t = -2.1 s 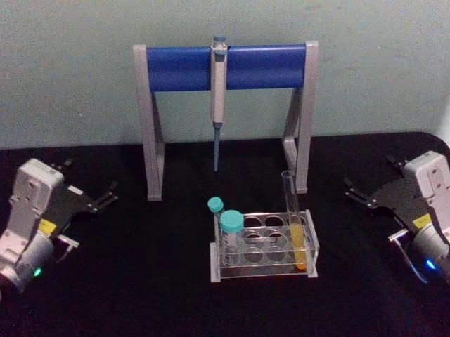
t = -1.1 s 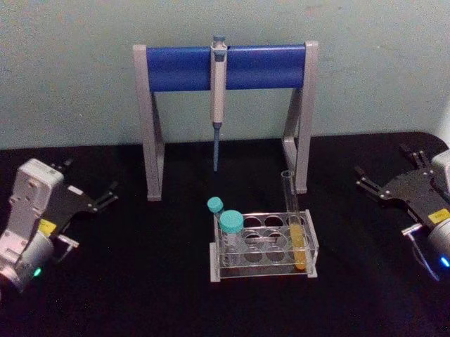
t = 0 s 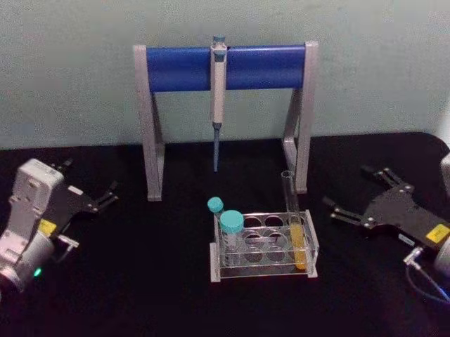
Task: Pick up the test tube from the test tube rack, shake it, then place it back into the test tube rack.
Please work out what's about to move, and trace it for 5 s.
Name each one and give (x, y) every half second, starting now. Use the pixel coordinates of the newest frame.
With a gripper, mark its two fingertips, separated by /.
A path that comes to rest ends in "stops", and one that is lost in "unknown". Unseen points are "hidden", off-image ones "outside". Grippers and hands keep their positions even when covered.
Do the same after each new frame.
glass test tube with orange liquid: (294, 220) (294, 220) (294, 220) (294, 220) (294, 220) (295, 220) (297, 218) (298, 217) (298, 216) (299, 210) (301, 196)
robot's right gripper: (328, 199)/(365, 168) (299, 207)/(330, 174) (286, 208)/(315, 177) (282, 207)/(310, 177) (281, 207)/(309, 176) (283, 204)/(307, 178) (289, 197)/(301, 184) (293, 195)/(300, 187) (293, 195)/(300, 187) (292, 190)/(299, 182) (296, 176)/(304, 168)

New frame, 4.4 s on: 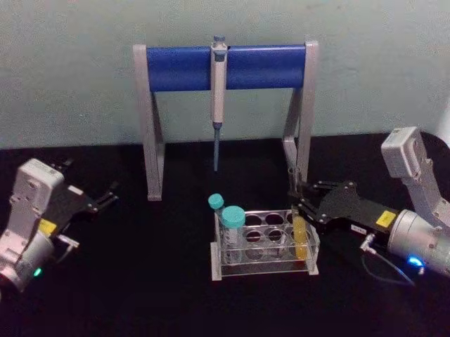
glass test tube with orange liquid: (298, 213) (301, 199) (304, 180) (309, 160) (300, 151) (300, 156) (306, 169) (313, 168) (316, 146) (292, 148) (293, 169)
robot's right gripper: (293, 192)/(300, 185) (295, 180)/(302, 172) (302, 157)/(310, 149) (308, 140)/(317, 132) (304, 129)/(312, 122) (280, 128)/(289, 120) (283, 153)/(291, 144) (325, 146)/(333, 138) (313, 122)/(322, 115) (289, 123)/(297, 115) (294, 151)/(301, 142)

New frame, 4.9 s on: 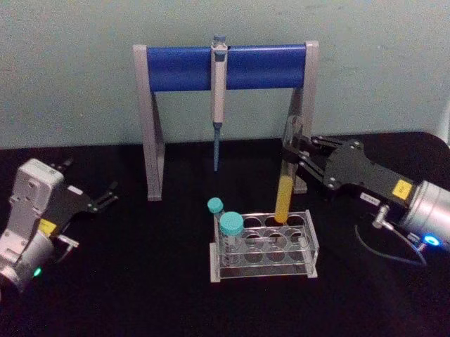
glass test tube with orange liquid: (288, 169) (316, 171) (299, 161) (286, 159) (291, 181) (297, 186) (302, 190) (305, 193) (304, 196) (303, 199) (302, 205)
robot's right gripper: (289, 146)/(296, 137) (318, 147)/(325, 139) (310, 125)/(318, 117) (281, 135)/(288, 126) (299, 159)/(306, 150) (308, 163)/(315, 154) (305, 169)/(312, 161) (304, 171)/(311, 162) (303, 173)/(310, 164) (301, 175)/(308, 167) (301, 183)/(307, 175)

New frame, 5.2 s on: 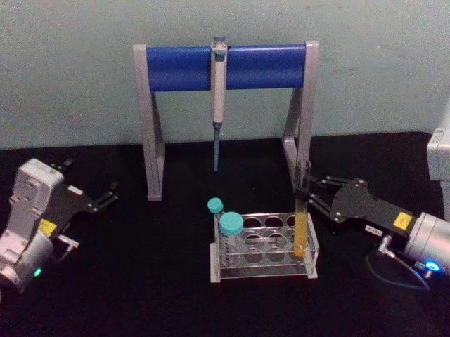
glass test tube with orange liquid: (302, 209) (301, 214) (300, 219) (300, 221) (300, 222) (298, 222) stops
robot's right gripper: (300, 186)/(306, 178) (299, 192)/(305, 184) (298, 197)/(304, 190) (297, 202)/(303, 194) (297, 202)/(303, 194) (297, 202)/(304, 194) (296, 203)/(304, 194) (289, 210)/(308, 187) (287, 214)/(312, 183) (298, 186)/(328, 156) (351, 151)/(396, 134)

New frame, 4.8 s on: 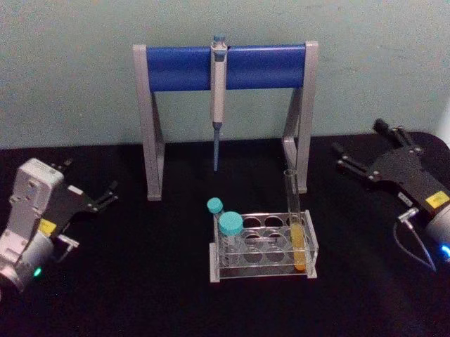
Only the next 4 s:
robot's right gripper: (337, 145)/(380, 122) (351, 178)/(394, 164) (350, 185)/(392, 171) stops

